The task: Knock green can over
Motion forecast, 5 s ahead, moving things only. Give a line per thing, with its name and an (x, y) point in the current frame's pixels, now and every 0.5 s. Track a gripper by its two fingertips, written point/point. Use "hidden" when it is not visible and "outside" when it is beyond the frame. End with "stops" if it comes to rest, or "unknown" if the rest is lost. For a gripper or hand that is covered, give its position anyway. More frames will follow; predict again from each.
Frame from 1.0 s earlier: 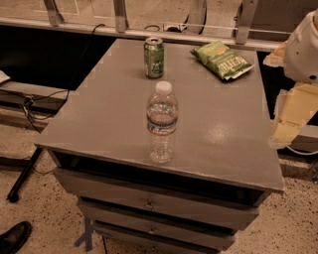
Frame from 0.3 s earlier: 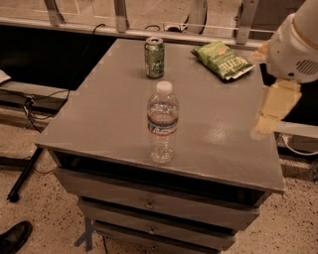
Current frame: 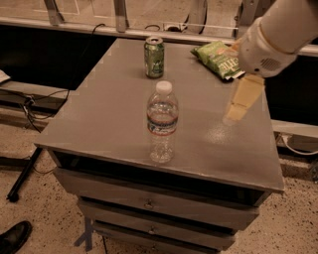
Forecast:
green soda can: (154, 58) (154, 58) (154, 58) (154, 58) (154, 58) (153, 58) (149, 58) (138, 61) (118, 67) stops
robot gripper: (228, 122)/(224, 54) (196, 107)/(199, 49) (164, 96)/(175, 50) (149, 87)/(165, 50) (141, 80)/(161, 50) (140, 77)/(159, 49) (137, 75)/(154, 49) (134, 73)/(147, 45) (134, 72)/(147, 43) (151, 67)/(166, 34) (185, 55)/(203, 17)

